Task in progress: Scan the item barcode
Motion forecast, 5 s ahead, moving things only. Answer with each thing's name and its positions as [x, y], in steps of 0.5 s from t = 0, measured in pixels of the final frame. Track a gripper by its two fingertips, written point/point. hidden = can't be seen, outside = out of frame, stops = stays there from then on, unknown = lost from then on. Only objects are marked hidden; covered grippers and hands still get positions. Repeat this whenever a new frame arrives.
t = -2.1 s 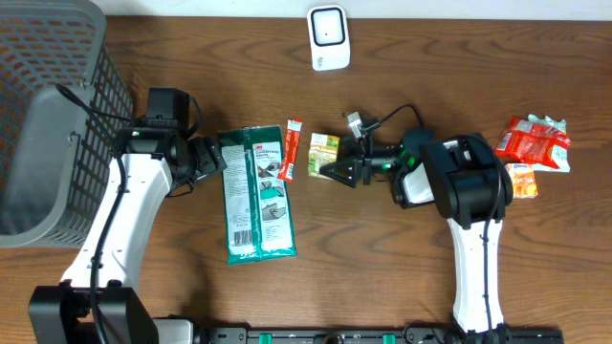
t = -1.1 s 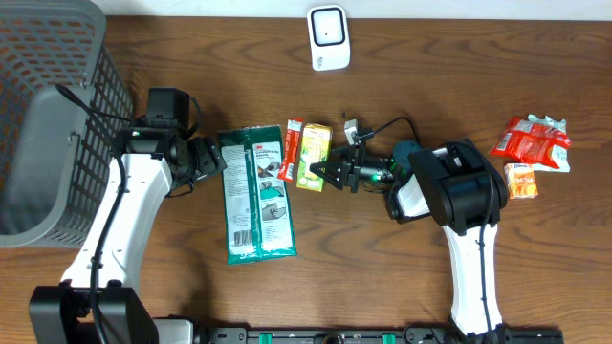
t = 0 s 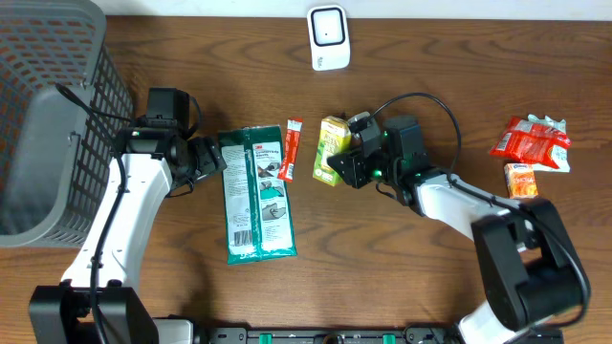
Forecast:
green and yellow juice carton: [331, 151] [350, 151] [350, 151] [350, 151] [351, 151] [352, 150] [352, 150] [352, 150] [351, 150] [349, 150] [345, 149]
robot's left gripper: [174, 177]/[214, 159] [174, 177]/[214, 159] [174, 177]/[214, 159] [174, 177]/[214, 159] [184, 153]/[225, 134] [269, 138]/[270, 138] [332, 148]/[333, 148] [341, 152]/[342, 152] [337, 152]/[339, 152] [332, 149]/[337, 149] [328, 143]/[337, 144]
robot's right gripper: [329, 161]/[340, 155] [345, 163]/[358, 158] [331, 149]/[369, 142] [343, 151]/[374, 157] [370, 145]/[395, 158] [377, 146]/[401, 159] [376, 148]/[400, 161] [367, 152]/[392, 163] stops

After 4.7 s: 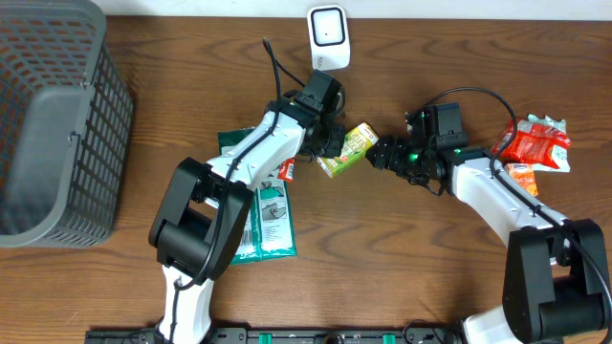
green and yellow juice carton: [348, 150] [342, 148] [337, 146] [331, 144] [340, 154] [348, 160] [351, 160] [351, 161] [353, 163] stops
robot's left gripper: [330, 145]/[336, 146] [325, 141]/[334, 143] [318, 132]/[328, 134] [301, 127]/[312, 128] [304, 146]/[315, 146] [335, 182]/[346, 179] [323, 147]/[335, 148] [312, 151]/[323, 154] [326, 173]/[338, 175] [333, 160]/[344, 163] [334, 163]/[345, 166]
robot's right gripper: [367, 154]/[394, 165] [368, 153]/[395, 165] [368, 153]/[395, 165] [368, 153]/[395, 164] [368, 152]/[396, 164] [368, 153]/[396, 165] [381, 152]/[408, 166] stops

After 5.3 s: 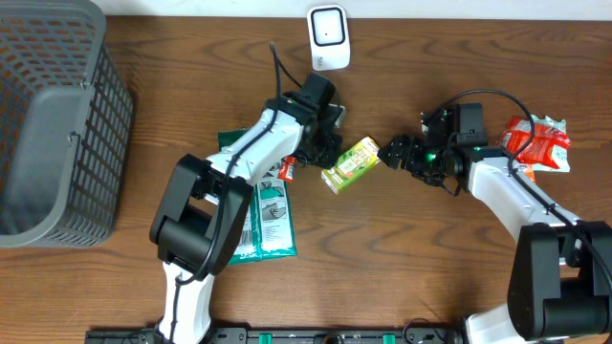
robot's left gripper: [327, 158]/[337, 161] [324, 158]/[335, 161] [320, 156]/[330, 158] [319, 155]/[329, 157] [313, 154]/[323, 155] [303, 152]/[314, 153] [319, 151]/[328, 151] [326, 162]/[333, 163] [323, 160]/[330, 161] [316, 157]/[324, 158] [312, 155]/[321, 156]
robot's right gripper: [379, 153]/[406, 167] [376, 155]/[403, 167] [364, 164]/[392, 177] [332, 172]/[357, 186] [336, 166]/[356, 178] [340, 165]/[363, 178] [340, 165]/[364, 178] [340, 165]/[364, 178] [338, 163]/[362, 176] [333, 160]/[345, 167] [335, 166]/[342, 168]

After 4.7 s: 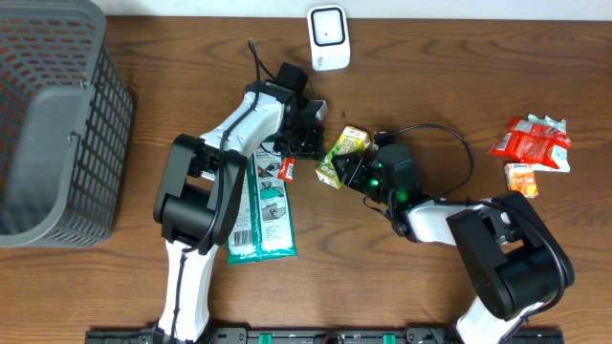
green and yellow juice carton: [343, 157] [340, 159] [343, 163] [347, 157] [352, 95] [343, 48] [331, 11] [336, 20] [352, 90] stops
robot's left gripper: [316, 157]/[323, 158] [312, 155]/[321, 156] [296, 137]/[308, 138] [244, 101]/[261, 100] [184, 113]/[210, 103] [177, 115]/[215, 101] stops
robot's right gripper: [334, 161]/[345, 167] [334, 166]/[343, 168] [335, 168]/[341, 169] [350, 148]/[359, 147] [357, 85]/[366, 83] [345, 41]/[354, 40] [333, 23]/[340, 21] [334, 4]/[337, 4] [335, 15]/[340, 14] [361, 46]/[395, 45] [333, 99]/[363, 98]

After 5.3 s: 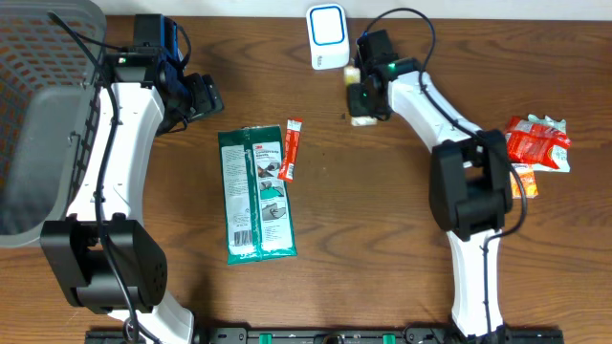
green and yellow juice carton: [361, 96] [479, 88] [506, 136] [500, 157] [490, 158] hidden hidden hidden [490, 158] stops
red stick sachet: [290, 150] [290, 150] [290, 150] [290, 150] [290, 150] [290, 150] [290, 148] [308, 160] [326, 174] [326, 174] [323, 182]
robot's left gripper: [177, 115]/[215, 100] [177, 115]/[215, 100] [177, 115]/[215, 100] [177, 115]/[215, 101] [176, 115]/[215, 100] [238, 127]/[239, 127] [288, 136]/[293, 136] [303, 147]/[311, 147] [359, 179]/[369, 180] [320, 145]/[331, 146] [334, 165]/[343, 166]
robot's right gripper: [359, 108]/[372, 108] [477, 101]/[493, 104] [512, 148]/[552, 168] [487, 126]/[523, 145] [422, 115]/[452, 129] [357, 145]/[389, 150] [363, 155]/[400, 163] [367, 156]/[405, 162] [397, 158]/[435, 169] [384, 156]/[420, 165] [382, 156]/[418, 164]

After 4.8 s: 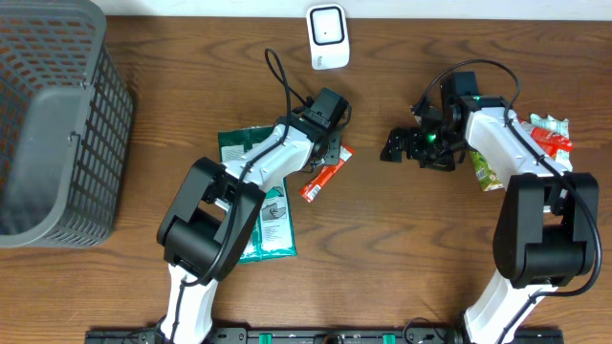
red stick sachet: [326, 174] [318, 194] [318, 189] [318, 189] [317, 188] [315, 186] [322, 187] [349, 196] [352, 194] stops
robot's left gripper: [318, 153]/[328, 154] [358, 192]/[366, 193] [320, 151]/[329, 152] [301, 180]/[309, 181] [324, 188]/[332, 188] [310, 176]/[318, 176] [300, 172]/[308, 173] [333, 191]/[341, 191] [319, 180]/[329, 180] stops
robot's right gripper: [382, 156]/[418, 164] [382, 157]/[418, 165] [375, 160]/[410, 164] [369, 160]/[404, 164] [369, 160]/[404, 164] [368, 159]/[404, 163] [368, 159]/[404, 163] [370, 165]/[404, 172] [360, 187]/[386, 186] [357, 196]/[372, 194] [356, 206]/[368, 202]

